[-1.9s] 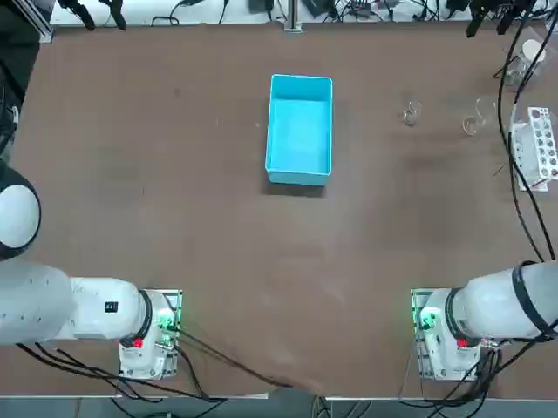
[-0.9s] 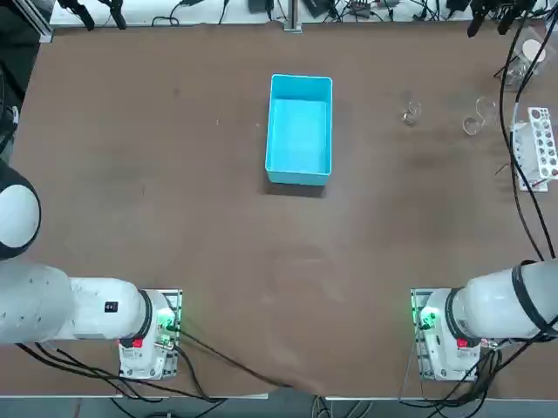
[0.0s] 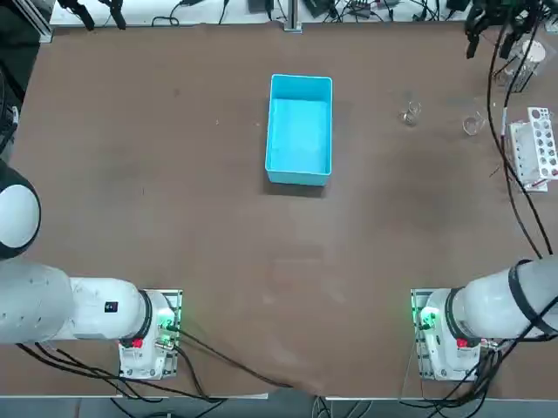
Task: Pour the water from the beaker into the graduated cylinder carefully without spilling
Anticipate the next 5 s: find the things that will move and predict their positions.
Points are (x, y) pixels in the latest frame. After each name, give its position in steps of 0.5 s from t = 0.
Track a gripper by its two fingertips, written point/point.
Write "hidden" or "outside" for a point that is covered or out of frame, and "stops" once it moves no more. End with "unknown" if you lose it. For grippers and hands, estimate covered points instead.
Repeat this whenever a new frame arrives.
right gripper: (469, 57)/(503, 58) (454, 69)/(486, 66) (429, 82)/(455, 83) (411, 95)/(434, 103) (405, 101)/(427, 113) (402, 104)/(424, 118) (402, 106)/(423, 119) (403, 106)/(422, 119) (404, 106)/(421, 118) (405, 106)/(419, 117) (413, 101)/(426, 111)

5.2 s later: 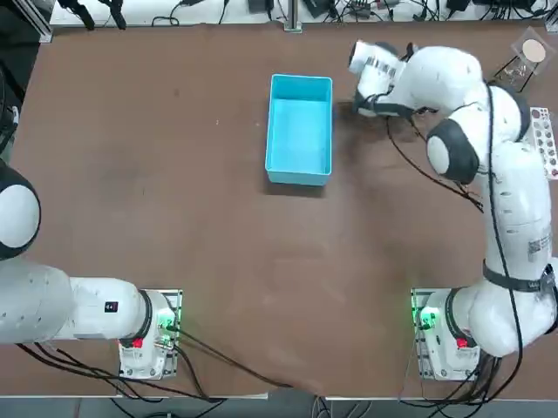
small glass beaker: hidden hidden (466, 88) (473, 94) (478, 100) (480, 104) (479, 105) (478, 105) (476, 104) (476, 101) (476, 95)
right gripper: (420, 95)/(433, 106) (445, 89)/(459, 102) (466, 87)/(480, 100) (473, 91)/(485, 106) (480, 96)/(488, 112) (482, 99)/(490, 116) (482, 99)/(488, 118) (480, 99)/(486, 118) (478, 97)/(485, 115) (477, 94)/(485, 111) (476, 89)/(487, 104)

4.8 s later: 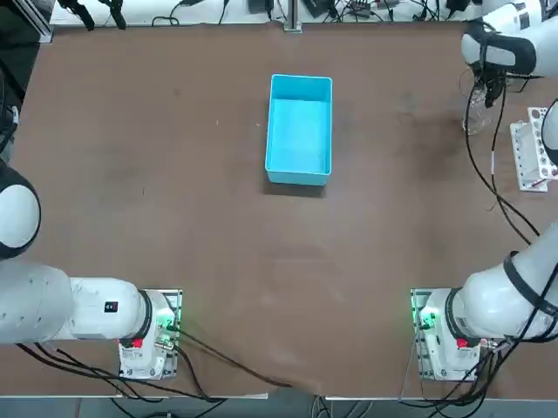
small glass beaker: (478, 98) (473, 91) hidden hidden hidden hidden hidden hidden hidden (409, 111) (409, 111)
right gripper: (479, 91)/(488, 107) (474, 86)/(486, 100) (448, 82)/(461, 94) (425, 91)/(439, 103) (415, 99)/(427, 110) (407, 104)/(419, 115) (402, 105)/(417, 118) (400, 102)/(418, 117) (398, 98)/(418, 113) (395, 86)/(415, 102) (394, 71)/(413, 87)

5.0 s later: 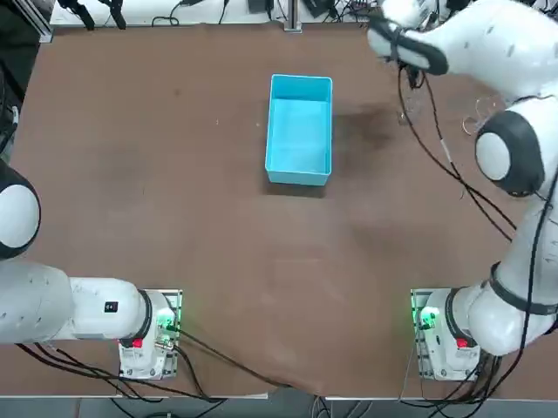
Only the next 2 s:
right gripper: (394, 71)/(413, 87) (409, 55)/(429, 71) (430, 48)/(458, 58) (452, 40)/(482, 44) (463, 36)/(493, 37)

